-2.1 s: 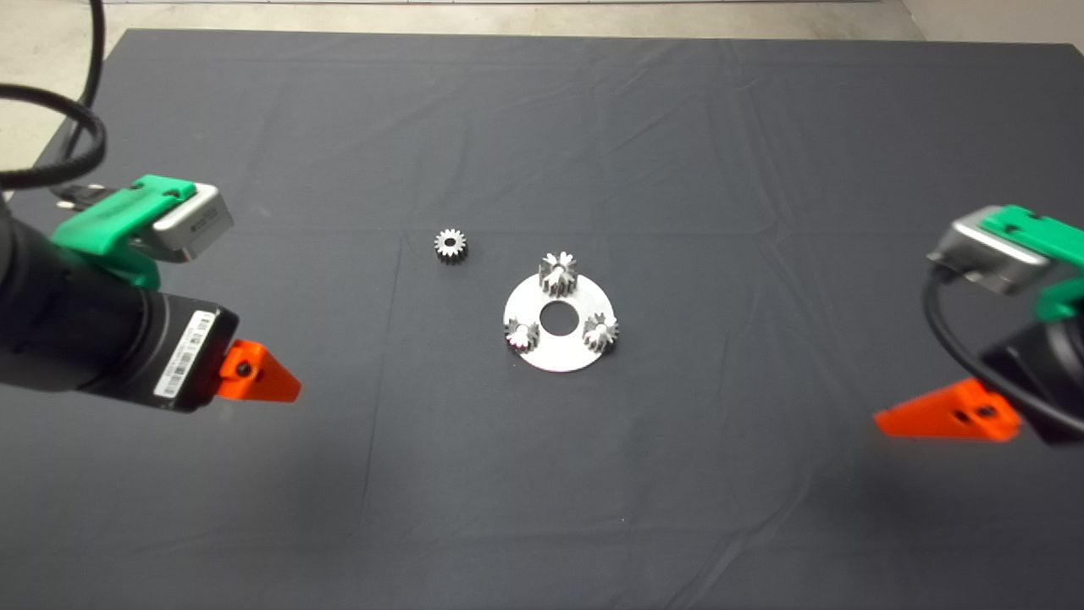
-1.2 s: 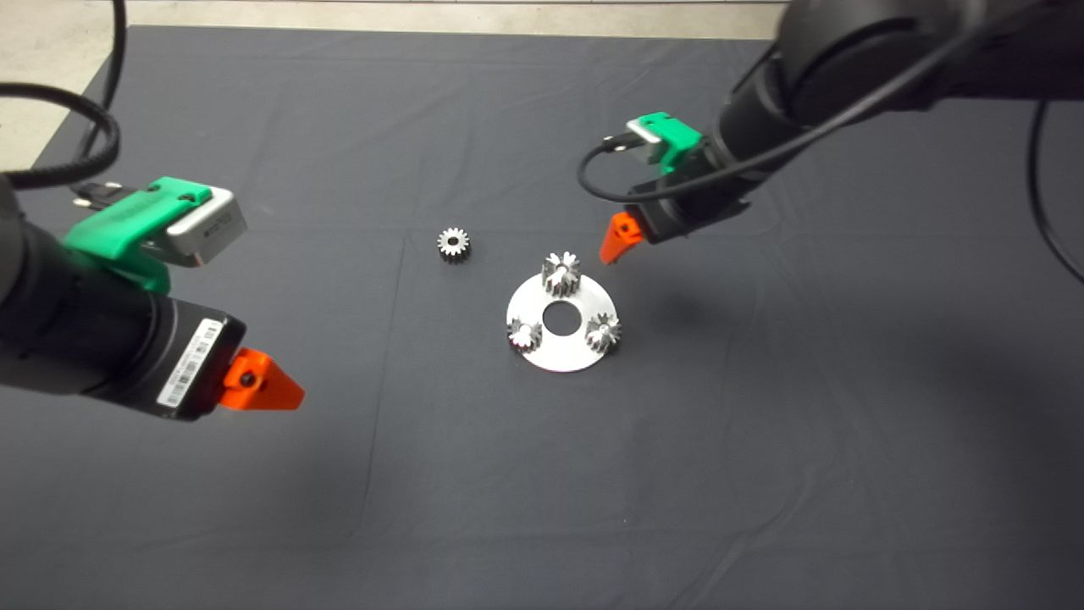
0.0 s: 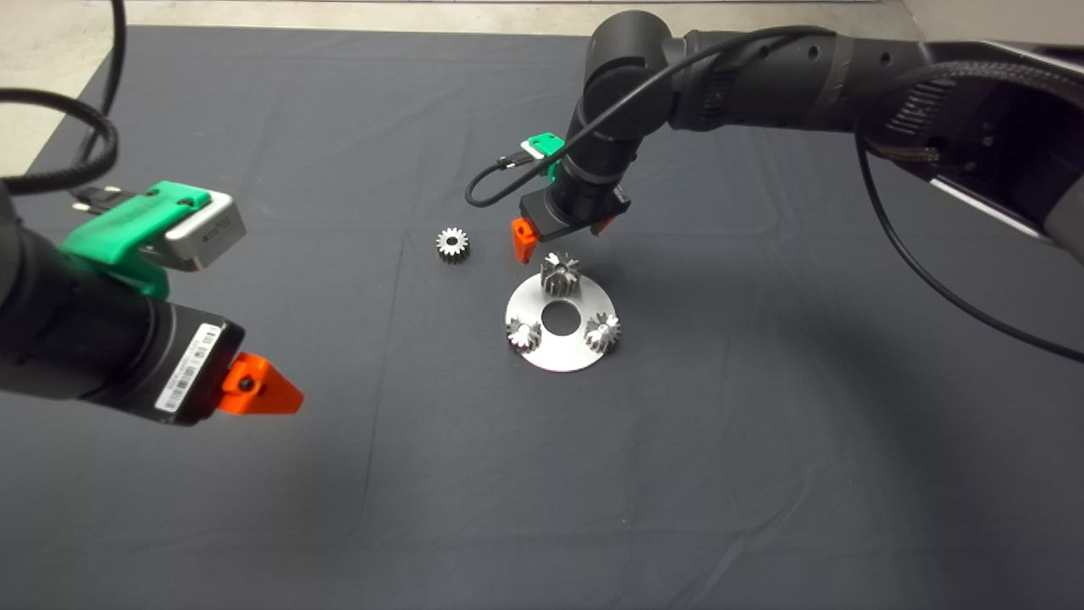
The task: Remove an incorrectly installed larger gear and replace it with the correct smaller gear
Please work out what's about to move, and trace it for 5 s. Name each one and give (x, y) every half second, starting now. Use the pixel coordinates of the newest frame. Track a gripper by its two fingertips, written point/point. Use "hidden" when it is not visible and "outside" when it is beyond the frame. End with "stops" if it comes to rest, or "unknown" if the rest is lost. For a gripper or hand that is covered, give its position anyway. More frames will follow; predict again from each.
robot's right gripper: (526, 257)/(590, 234) (537, 286)/(599, 261) (538, 296)/(599, 271) (538, 290)/(598, 267) (538, 287)/(594, 266) (540, 288)/(586, 265) (542, 285)/(580, 261) (546, 293)/(577, 270) (546, 283)/(573, 262) stops

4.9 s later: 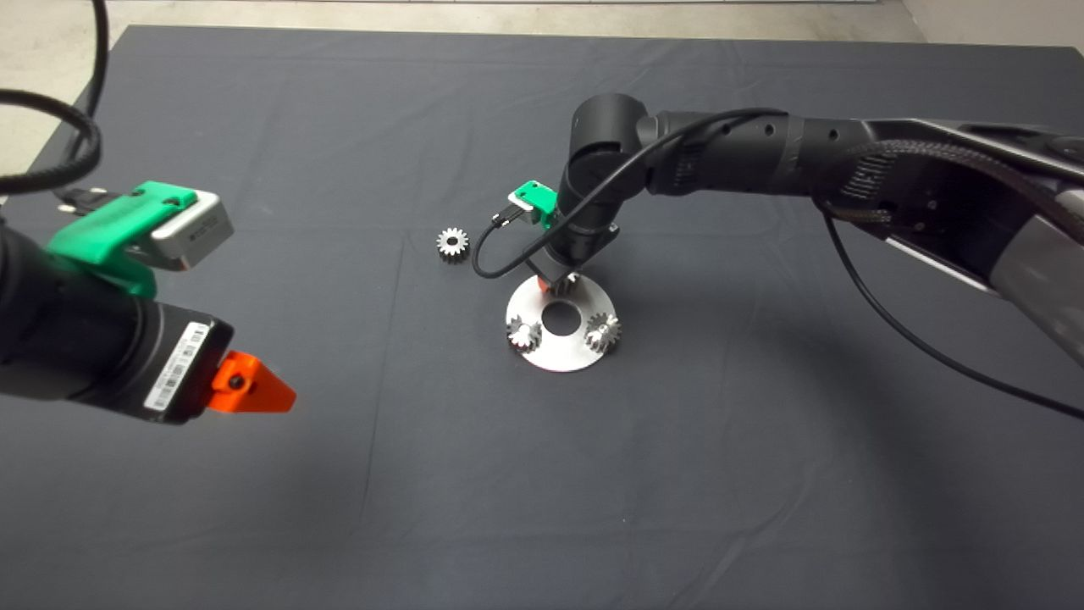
large silver gear: (561, 274) (561, 274) (578, 258) (598, 240) (647, 261) (723, 315) (739, 317) (737, 333) stops
robot's left gripper: (157, 369)/(282, 393) (157, 369)/(282, 393) (158, 369)/(283, 393) (162, 368)/(287, 394) (248, 331)/(356, 359) (317, 268)/(407, 277) (396, 239)/(469, 251) (404, 228)/(473, 242) (400, 222)/(469, 235) (392, 217)/(461, 225) (429, 216)/(497, 223)
robot's right gripper: (547, 283)/(571, 264) (547, 282)/(571, 263) (548, 246)/(573, 228) (556, 239)/(581, 220) (655, 250)/(680, 232) (710, 318)/(733, 301) (729, 324)/(753, 306) (732, 340)/(758, 320) (742, 304)/(776, 278) (840, 210)/(896, 173) (912, 305)/(981, 251)

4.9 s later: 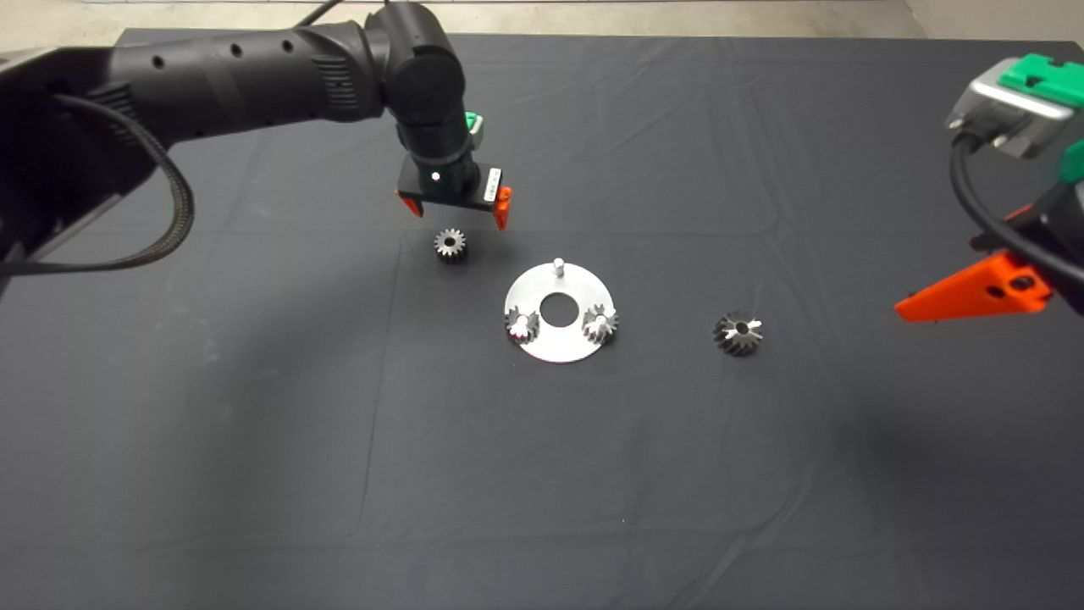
robot's left gripper: (422, 215)/(491, 222) (425, 232)/(492, 237) (416, 236)/(480, 240) (421, 239)/(478, 243) (431, 250)/(480, 255) (434, 251)/(480, 255) (442, 248)/(485, 251) (444, 248)/(479, 250) stops
robot's right gripper: (911, 294)/(978, 240) (954, 329)/(1036, 280) (956, 331)/(1037, 282) (955, 331)/(1036, 282) (955, 331)/(1035, 282) (954, 332)/(1035, 282) (956, 342)/(1035, 289) stops

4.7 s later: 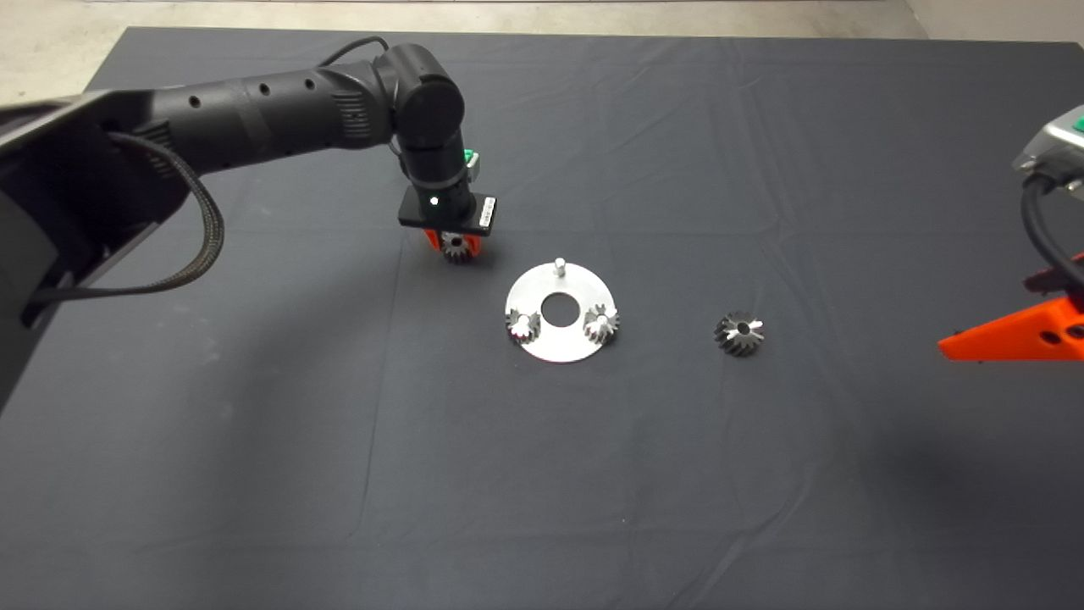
small silver gear: (456, 246) (481, 251) (506, 255) (528, 258) (536, 249) (545, 240) (551, 235) (554, 241) (557, 247) (559, 265) (559, 263)
robot's left gripper: (450, 249)/(473, 251) (446, 251)/(468, 254) (484, 242)/(507, 247) (530, 258)/(553, 265) (553, 259)/(576, 267) (543, 236)/(566, 243) (544, 233)/(566, 241) (544, 244)/(566, 252) (548, 245)/(570, 252) (551, 262)/(573, 269) (550, 258)/(572, 266)
robot's right gripper: (956, 342)/(1035, 289) (956, 343)/(1035, 290) (941, 343)/(1018, 286) (938, 344)/(1015, 288) (934, 346)/(1011, 291) (934, 347)/(1010, 291) (931, 350)/(1007, 296) stops

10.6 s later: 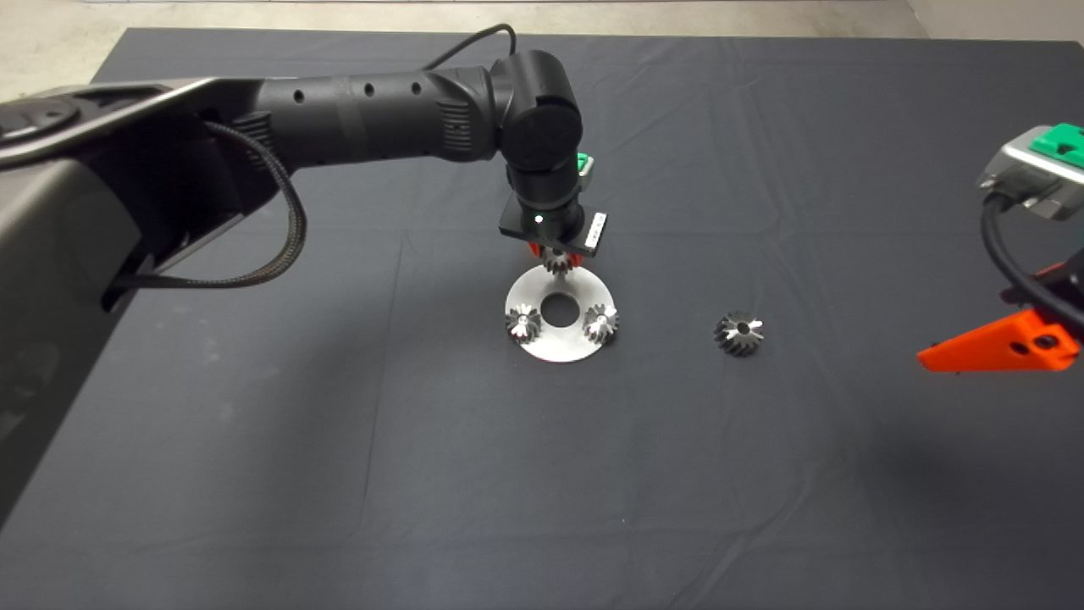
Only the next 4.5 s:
robot's left gripper: (551, 256)/(573, 260) (553, 255)/(575, 260) (552, 256)/(575, 260) (549, 258)/(571, 263) (549, 258)/(571, 263) (550, 258)/(572, 263) (552, 262)/(573, 267) (552, 263)/(574, 268) (553, 268)/(582, 276) (530, 145)/(574, 157)

